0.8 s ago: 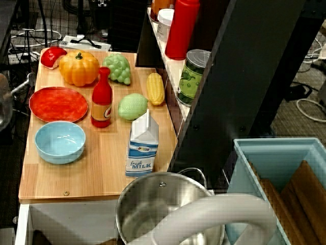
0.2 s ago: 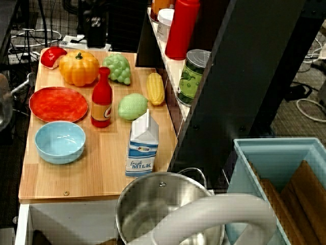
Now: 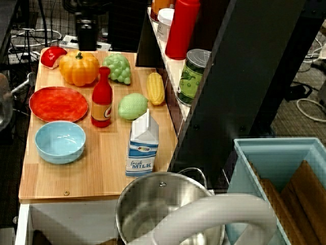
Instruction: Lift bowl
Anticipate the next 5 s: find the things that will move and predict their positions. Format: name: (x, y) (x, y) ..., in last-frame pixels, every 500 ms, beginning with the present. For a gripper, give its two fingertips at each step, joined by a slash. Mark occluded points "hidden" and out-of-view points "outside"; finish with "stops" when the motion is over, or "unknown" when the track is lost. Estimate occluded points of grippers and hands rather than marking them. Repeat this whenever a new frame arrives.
light blue bowl: (60, 142) (60, 142) (60, 142) (60, 142) (60, 142) (60, 142) (60, 142) (60, 142) (62, 142) (63, 141) (69, 136)
black robot gripper: (88, 50)/(88, 41) (52, 62)/(56, 52) outside (3, 143)/(11, 122) (40, 134)/(48, 115) (43, 140)/(50, 121) (46, 147)/(52, 127) (51, 153)/(55, 132) (63, 161)/(64, 139) (76, 168)/(73, 146) (80, 163)/(77, 145)

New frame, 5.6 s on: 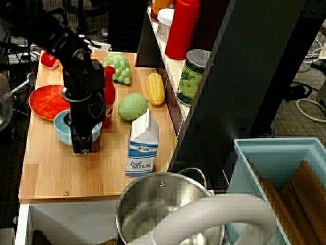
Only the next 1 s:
light blue bowl: (77, 128) (76, 85) (68, 24)
black robot gripper: (83, 153)/(82, 141) (81, 102)/(81, 93) (72, 35)/(72, 29)

